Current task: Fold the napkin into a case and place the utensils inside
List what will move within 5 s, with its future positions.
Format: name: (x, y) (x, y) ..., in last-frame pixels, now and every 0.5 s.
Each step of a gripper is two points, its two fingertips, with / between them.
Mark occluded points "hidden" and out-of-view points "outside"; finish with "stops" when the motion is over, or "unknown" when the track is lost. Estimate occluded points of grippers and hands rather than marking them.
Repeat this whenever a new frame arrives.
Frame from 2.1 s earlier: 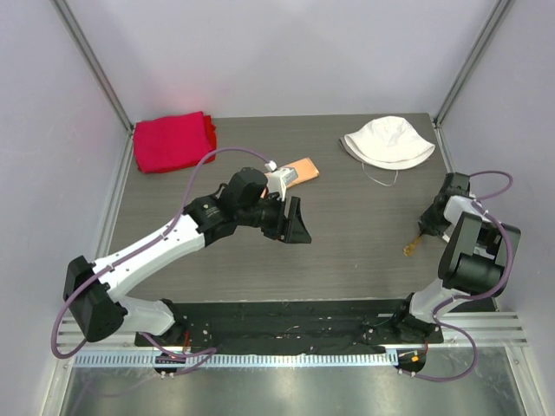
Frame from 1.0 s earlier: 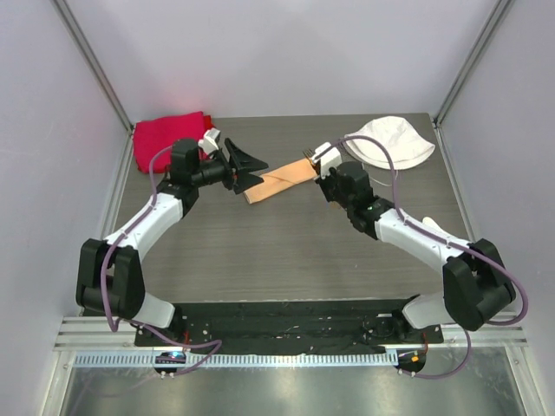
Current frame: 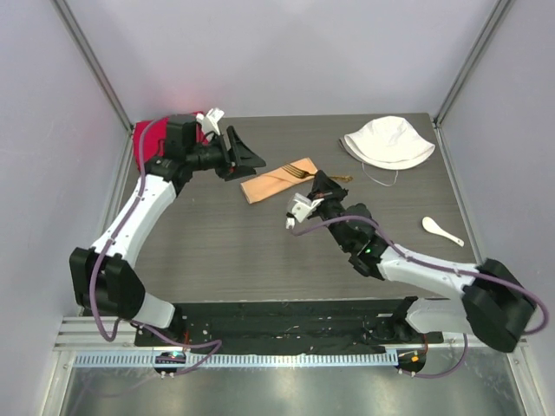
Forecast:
gold fork: (317, 175) (309, 194) (308, 201) (309, 202) (310, 199) hidden (304, 191) (308, 195) (315, 183) (318, 179) (321, 175)
robot's left gripper: (256, 172)/(266, 163) (271, 183)/(276, 180) (286, 187)/(289, 183) (284, 195)/(285, 195) (284, 204)/(284, 205) (295, 219)/(295, 220) (294, 221)/(297, 229) (262, 201)/(284, 200) (286, 213)/(293, 199) (298, 207)/(301, 198) (301, 203)/(301, 202)
robot's right gripper: (318, 170)/(318, 170) (306, 193)/(307, 193) (302, 199)/(302, 199) (300, 203)/(304, 196) (296, 202)/(324, 191) (288, 184)/(304, 195) (290, 189)/(290, 189) (300, 182)/(300, 182) (314, 162)/(315, 162) (315, 160)/(315, 160) (315, 158)/(315, 158)

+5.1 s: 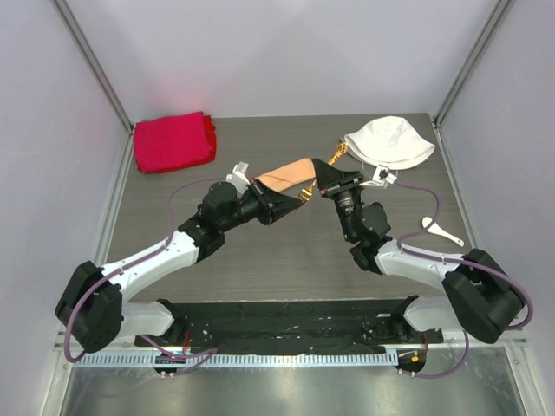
orange folded napkin: (280, 180) (280, 180) (280, 180) (280, 180) (280, 180) (280, 180) (280, 180) (280, 179) (281, 178) (282, 173) (284, 167)
gold fork: (321, 174) (269, 176) (261, 184) (260, 191) (259, 188) (260, 188) (262, 186) (264, 182) (271, 178) (280, 174) (284, 172)
robot's left gripper: (299, 201)/(299, 200) (240, 191)/(240, 191) (239, 193)/(239, 193) (237, 200)/(237, 200) (236, 196)/(236, 195) (237, 197)/(237, 196) (237, 194)/(237, 194) (241, 190)/(241, 189) (252, 186)/(252, 185) (260, 182)/(260, 181) (261, 174)/(261, 174)
robot's right gripper: (315, 159)/(316, 160) (342, 151)/(356, 158) (321, 160)/(321, 160) (306, 166)/(306, 166) (305, 167)/(305, 167) (305, 171)/(305, 171) stops

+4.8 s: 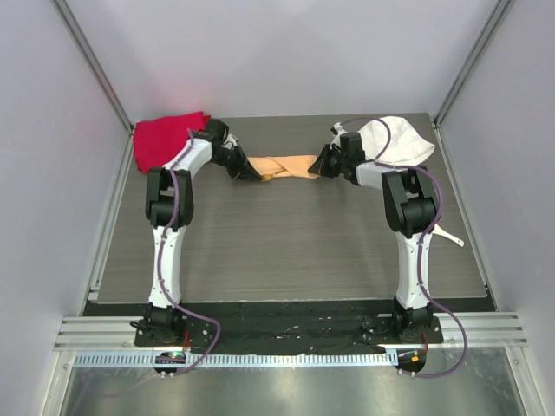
orange folded napkin: (284, 167) (284, 167) (284, 167) (284, 168) (284, 176) (284, 182) stops
gold fork: (284, 172) (283, 172) (282, 172) (284, 173) (282, 177) (281, 181) (276, 183) stops
robot's left gripper: (262, 178)/(262, 178) (259, 177)/(259, 177) (258, 178)/(258, 177) (260, 180)/(260, 180) (261, 183)/(261, 182) (261, 187)/(262, 187) (249, 188)/(262, 177) (239, 180)/(258, 172) (259, 214)/(275, 211) (268, 214)/(284, 213) (271, 215)/(286, 213)
robot's right gripper: (309, 171)/(309, 171) (307, 168)/(307, 168) (280, 149)/(280, 149) (270, 157)/(270, 157) (262, 167)/(262, 167) (263, 176)/(263, 176) (275, 157)/(276, 156) (360, 164)/(378, 174) (423, 212)/(443, 233) (445, 232)/(456, 258) (450, 225)/(457, 249)

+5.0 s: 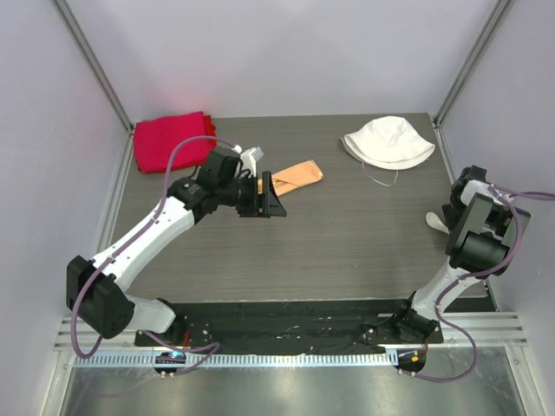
white spoon: (444, 228) (400, 219) (356, 210) (313, 201) (307, 203) (297, 202) (274, 191) stops
robot's left gripper: (271, 215)/(286, 213) (274, 215)/(289, 213) (283, 226)/(300, 222) (283, 220)/(296, 216) (285, 218)/(298, 215) (287, 214)/(288, 214) (264, 199)/(265, 199) stops
robot's right gripper: (450, 225)/(457, 249) (439, 222)/(439, 223) (348, 209)/(350, 210) (314, 198)/(316, 199) (310, 197)/(311, 199) (299, 193)/(310, 202) (320, 159)/(329, 161) (311, 171)/(311, 171) (313, 174)/(313, 174) stops

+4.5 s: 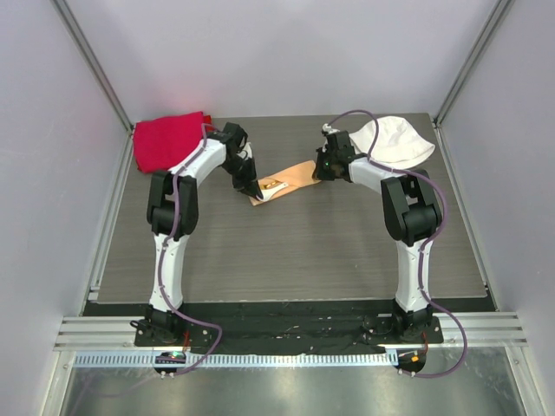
white spoon: (271, 192) (272, 191) (273, 190) (274, 189) (278, 186) (280, 184) stops
robot's left gripper: (261, 198)/(262, 198) (261, 200)/(262, 200) (261, 200)/(261, 200) (266, 196)/(266, 196) (270, 192)/(271, 192) (271, 191)/(271, 191) (273, 190)/(274, 189) (266, 186)/(276, 180) (249, 165)/(259, 162) (246, 183)/(251, 181) (251, 184)/(254, 183)

